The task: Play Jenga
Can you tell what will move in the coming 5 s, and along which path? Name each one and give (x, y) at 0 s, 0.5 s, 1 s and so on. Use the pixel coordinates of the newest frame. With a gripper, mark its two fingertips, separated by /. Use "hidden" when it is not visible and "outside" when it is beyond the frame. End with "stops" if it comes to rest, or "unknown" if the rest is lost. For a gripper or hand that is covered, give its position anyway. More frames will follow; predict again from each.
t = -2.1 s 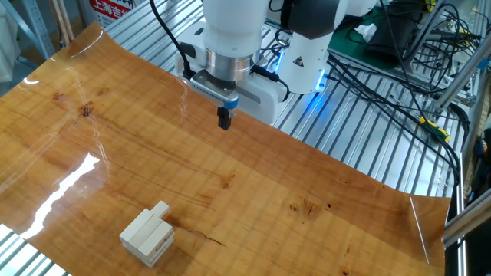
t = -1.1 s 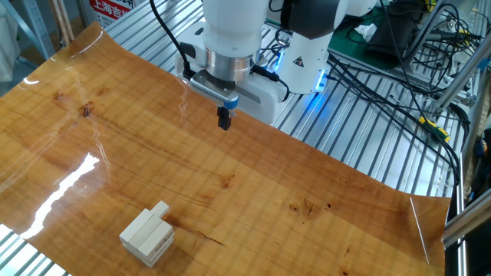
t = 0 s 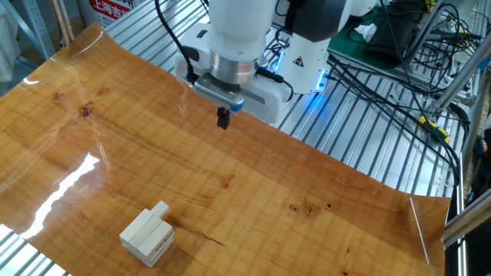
gripper: (222, 125)/(222, 125) (221, 127)/(221, 127) (221, 127)/(221, 127) (221, 127)/(221, 127) (221, 127)/(221, 127) (221, 127)/(221, 127) (221, 127)/(221, 127) (221, 127)/(221, 127) (221, 128)/(221, 128) (221, 135)/(221, 135) (220, 144)/(220, 144)

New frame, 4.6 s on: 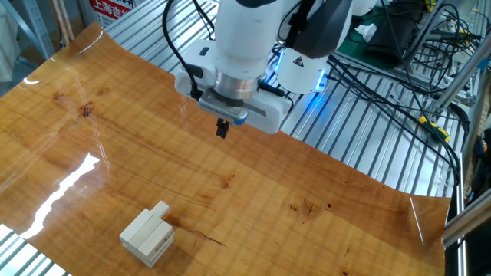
gripper: (221, 134)/(221, 134) (220, 143)/(220, 143) (214, 152)/(214, 152) (209, 159)/(209, 159) (209, 160)/(209, 160) (209, 161)/(209, 161) (209, 161)/(209, 161) (209, 161)/(209, 161) (210, 162)/(210, 162) (207, 164)/(207, 164) (199, 174)/(199, 174)

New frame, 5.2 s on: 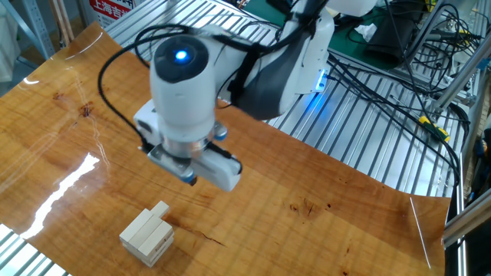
gripper: (190, 181)/(190, 181) (173, 191)/(173, 191) (165, 199)/(165, 199) stops

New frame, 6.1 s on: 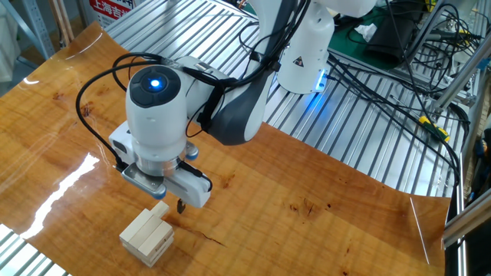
gripper: (148, 189)/(179, 208) (147, 191)/(178, 210) (145, 197)/(175, 215) (145, 198)/(174, 216) (145, 198)/(174, 216) (145, 198)/(174, 216) (145, 198)/(174, 216) (145, 198)/(174, 216) (156, 205)/(162, 209) stops

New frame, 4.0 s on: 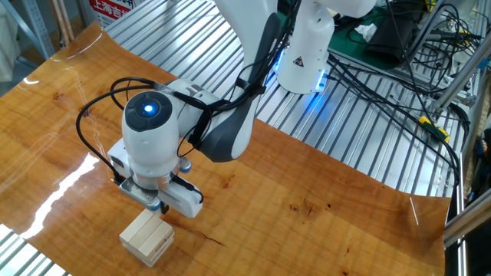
light wooden Jenga block: (152, 216) (150, 215) (151, 214) (154, 212) (154, 211) (153, 210) (154, 210) (155, 209) (157, 208) (159, 206) (162, 203)
gripper: (156, 205)/(162, 209) (155, 203)/(161, 207) (156, 203)/(161, 207) (158, 200)/(164, 204) (159, 200)/(165, 204) (159, 197)/(164, 201) (160, 197)/(165, 201) (161, 197)/(166, 201) (161, 196)/(167, 201) (164, 194)/(170, 198) (167, 192)/(173, 196)

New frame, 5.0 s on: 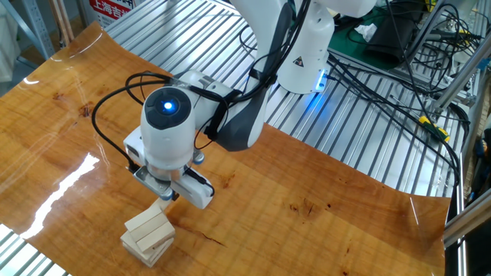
light wooden Jenga block: (162, 203) (166, 199) (171, 194) (173, 192) (173, 192) (171, 192) (168, 192) (165, 193) stops
gripper: (167, 192)/(173, 196) (171, 188)/(177, 192) (175, 183)/(181, 187) (177, 181)/(183, 185) (178, 181)/(183, 185) (175, 181)/(180, 185) (170, 181)/(176, 185) (169, 181)/(175, 185) stops

